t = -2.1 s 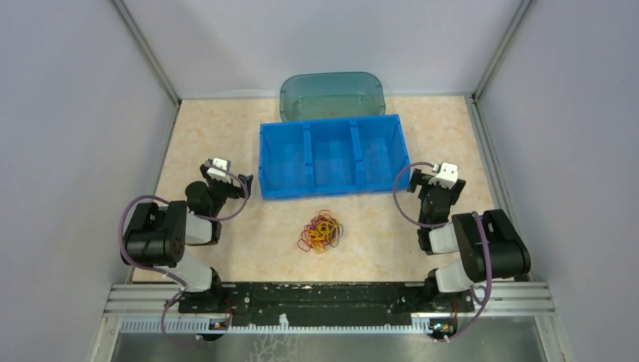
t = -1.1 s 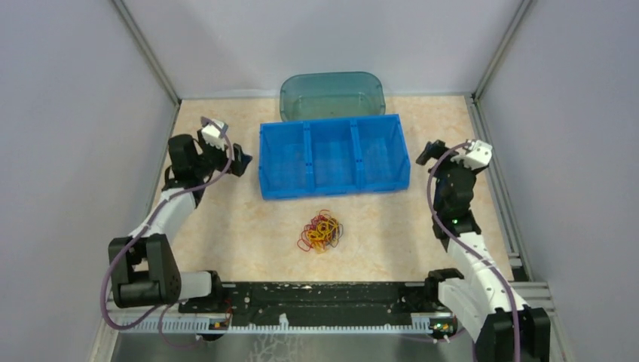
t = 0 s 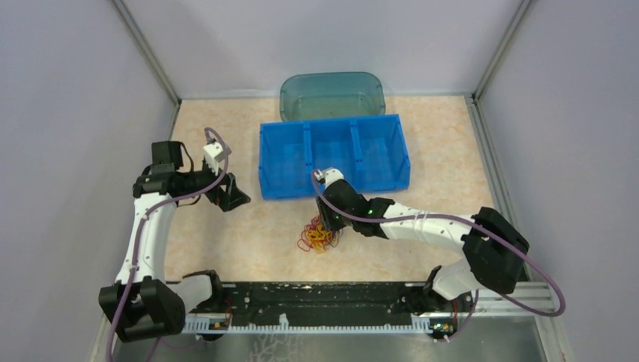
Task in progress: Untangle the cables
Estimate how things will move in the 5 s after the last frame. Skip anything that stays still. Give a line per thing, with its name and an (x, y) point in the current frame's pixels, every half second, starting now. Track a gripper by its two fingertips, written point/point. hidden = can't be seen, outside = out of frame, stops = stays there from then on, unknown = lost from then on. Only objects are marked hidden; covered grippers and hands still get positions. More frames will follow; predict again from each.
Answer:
yellow cable: (321, 231) (321, 231) (318, 229) (317, 228) (314, 228) (308, 229) (277, 235) (297, 228) (284, 231) (275, 225) (274, 212)
yellow cable: (319, 235) (319, 235) (315, 236) (314, 236) (311, 237) (305, 240) (275, 251) (302, 243) (282, 247) (271, 240) (282, 253)
red cable: (316, 232) (316, 232) (313, 232) (312, 232) (310, 233) (303, 236) (270, 246) (299, 243) (280, 245) (271, 239) (278, 245)
purple cable: (326, 230) (325, 230) (323, 230) (322, 230) (320, 230) (313, 231) (279, 238) (307, 235) (290, 241) (282, 239) (289, 242)
robot's left gripper: (235, 182)/(250, 198) (237, 181)/(251, 199) (253, 192)/(263, 214) (280, 199)/(287, 221) (288, 209)/(288, 214) (284, 203)/(284, 203) (280, 196)/(280, 196) (280, 197)/(280, 197) (280, 195)/(280, 195) (280, 191)/(280, 191) (274, 178)/(274, 178)
robot's right gripper: (321, 221)/(328, 218) (320, 217)/(321, 217) (299, 201)/(300, 200) (287, 200)/(288, 200) (281, 197)/(281, 197) (284, 204)/(300, 194) (290, 215)/(307, 204) (283, 213)/(300, 204) (274, 224)/(291, 213) (265, 214)/(284, 205) (269, 213)/(288, 205)

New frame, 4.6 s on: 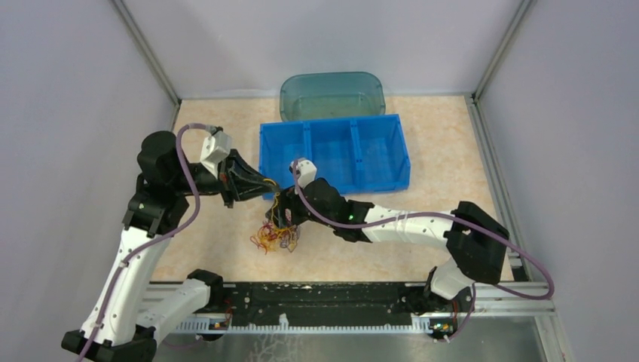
yellow cable: (274, 222) (274, 208) (267, 186) (262, 165) (262, 149) (254, 131) (234, 105) (174, 104) (122, 128) (141, 142) (206, 115)
yellow cable: (270, 237) (286, 259) (290, 273) (291, 268) (292, 265) (293, 264) (296, 263) stops
red cable: (270, 237) (281, 249) (282, 256) (282, 250) (283, 247) (282, 248) (285, 253) (286, 253) (287, 250) stops
purple cable: (282, 237) (292, 244) (292, 249) (288, 241) (289, 237) (295, 239) (298, 240) (297, 238) (295, 235) (299, 236) (302, 237)
robot's left gripper: (279, 188)/(279, 188) (270, 174)/(270, 174) (255, 140)/(255, 140) (239, 74)/(239, 74) (245, 64)/(245, 64) (236, 53)/(236, 53) (210, 25)/(210, 25) outside outside (7, 13)/(7, 13) (167, 19)/(167, 19)
robot's right gripper: (266, 214)/(285, 205) (270, 213)/(289, 205) (286, 223)/(305, 216) (292, 215)/(313, 208) (289, 220)/(304, 200) (258, 213)/(270, 197) (262, 228)/(274, 219) (278, 232)/(291, 225) (290, 236)/(306, 229) (297, 224)/(314, 215) (278, 205)/(294, 189)

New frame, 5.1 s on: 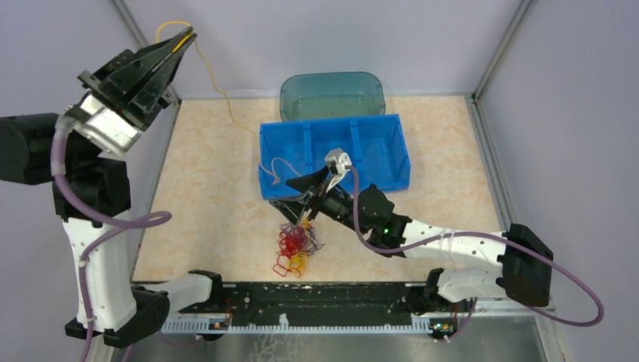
yellow cable: (230, 108) (233, 91) (243, 97) (250, 121) (268, 140) (282, 135) (283, 150) (286, 158) (288, 162) stops
robot's left gripper: (192, 29)/(192, 29) (228, 32)/(228, 32) (225, 10)/(225, 10) (240, 18)/(240, 18) (281, 63)/(281, 63) (285, 28)/(285, 28) (291, 79)/(291, 79) (295, 107)/(295, 107) (299, 130)/(299, 130) (288, 140)/(293, 144) (271, 133)/(287, 151)
robot's right gripper: (270, 199)/(285, 181) (268, 176)/(285, 163) (273, 174)/(291, 163) (292, 172)/(312, 164) (305, 175)/(324, 168) (309, 173)/(329, 167) (316, 172)/(336, 166) (319, 176)/(338, 171) (323, 175)/(343, 171) (325, 173)/(345, 170) (315, 189)/(335, 183)

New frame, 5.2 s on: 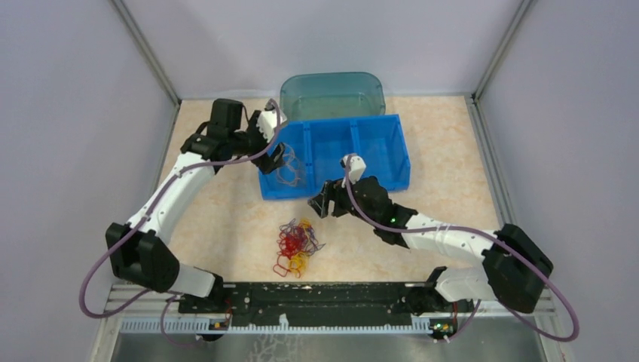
yellow cable: (298, 261) (298, 261) (298, 261) (298, 258) (298, 252) (303, 244) (310, 224) (278, 228) (282, 212) (293, 201) (285, 224)
red cable: (290, 246) (290, 246) (290, 246) (289, 243) (289, 236) (291, 227) (294, 220) (301, 222) (299, 210) (303, 194) (301, 206)
purple cable: (303, 237) (303, 237) (303, 237) (303, 236) (303, 232) (300, 226) (286, 223) (290, 233) (290, 220) (296, 205) (300, 222)
robot's left gripper: (271, 142)/(285, 163) (272, 195)/(277, 218) (276, 209)/(277, 231) (289, 198)/(291, 218) (299, 203)/(299, 219) (299, 203)/(299, 203) (300, 189)/(300, 189) (301, 186)/(301, 186) (302, 184)/(302, 184) (302, 180)/(302, 180) (305, 175)/(305, 175)
robot's right gripper: (308, 201)/(326, 195) (302, 224)/(311, 219) (302, 219)/(302, 219) (295, 204)/(295, 204) (287, 186)/(287, 186) (290, 182)/(293, 178) (313, 198)/(325, 185) (291, 199)/(305, 182) (287, 188)/(305, 174) (293, 168)/(314, 159) (278, 184)/(300, 171)

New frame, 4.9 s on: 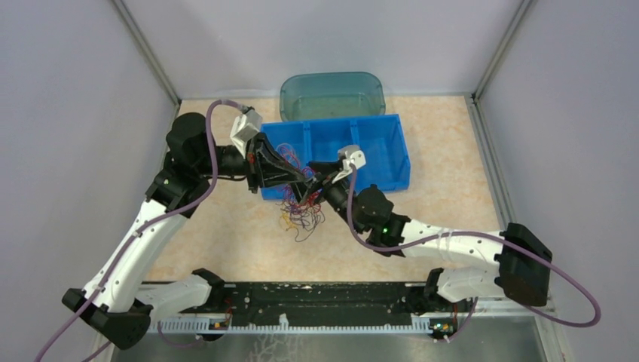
yellow cable: (290, 219) (276, 237) (299, 222) (302, 227) (299, 250) (297, 246) (283, 254) (266, 228) (269, 231) (283, 244) (275, 255)
red cable: (306, 204) (290, 210) (302, 189) (300, 184) (293, 201) (295, 202) (285, 205) (282, 200) (278, 191) (273, 174) (264, 196)
purple cable: (305, 217) (290, 234) (303, 226) (318, 235) (312, 240) (314, 240) (303, 254) (283, 245) (285, 242) (297, 238) (284, 238)
robot's left gripper: (304, 177)/(304, 177) (305, 161)/(305, 161) (294, 124)/(294, 124) (283, 110)/(283, 110) (295, 123)/(295, 123) (294, 124)/(294, 124) (287, 112)/(287, 112) (284, 91)/(284, 91) (262, 53)/(262, 53) (206, 40)/(206, 40) (250, 69)/(250, 69)
robot's right gripper: (286, 173)/(308, 162) (273, 195)/(293, 181) (285, 211)/(303, 201) (299, 215)/(320, 204) (302, 206)/(321, 185) (267, 200)/(279, 183) (261, 209)/(266, 202) (268, 214)/(274, 209) (272, 211)/(279, 205) (280, 223)/(295, 213) (288, 217)/(299, 205)

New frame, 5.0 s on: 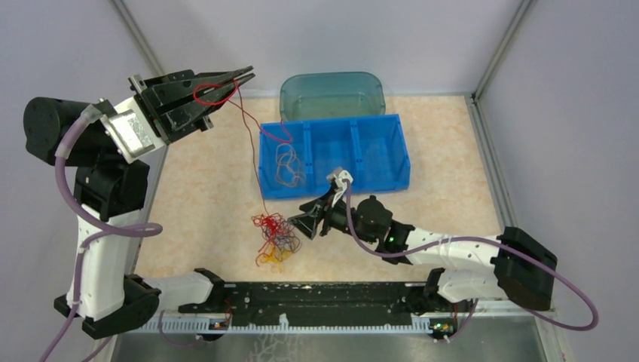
yellow cable: (275, 256) (283, 253) (281, 253) (301, 243) (314, 245) (308, 249) (306, 249) (305, 237) (326, 217) (363, 185) (354, 179)
red cable: (264, 198) (265, 198) (265, 196) (284, 211) (293, 219) (288, 227) (286, 224) (285, 214) (280, 219) (272, 233) (257, 260)
purple cable: (284, 238) (288, 235) (287, 232) (298, 228) (302, 226) (298, 227) (296, 232) (295, 221) (290, 221) (279, 224) (270, 234)
robot's left gripper: (251, 70)/(251, 70) (248, 77)/(248, 77) (252, 86)/(252, 86) (278, 154)/(278, 154) (281, 191)/(287, 224) (289, 219)/(290, 227) (287, 218)/(287, 218) (285, 204)/(285, 204) (277, 201)/(277, 201) (262, 223)/(262, 223) (260, 216)/(264, 249)
robot's right gripper: (288, 217)/(299, 206) (279, 224)/(288, 215) (278, 211)/(279, 211) (298, 205)/(298, 205) (300, 204)/(301, 203) (283, 208)/(285, 207) (300, 230)/(316, 213) (308, 242)/(316, 234) (328, 227)/(329, 227) (370, 191)/(370, 191) (363, 182)/(363, 182)

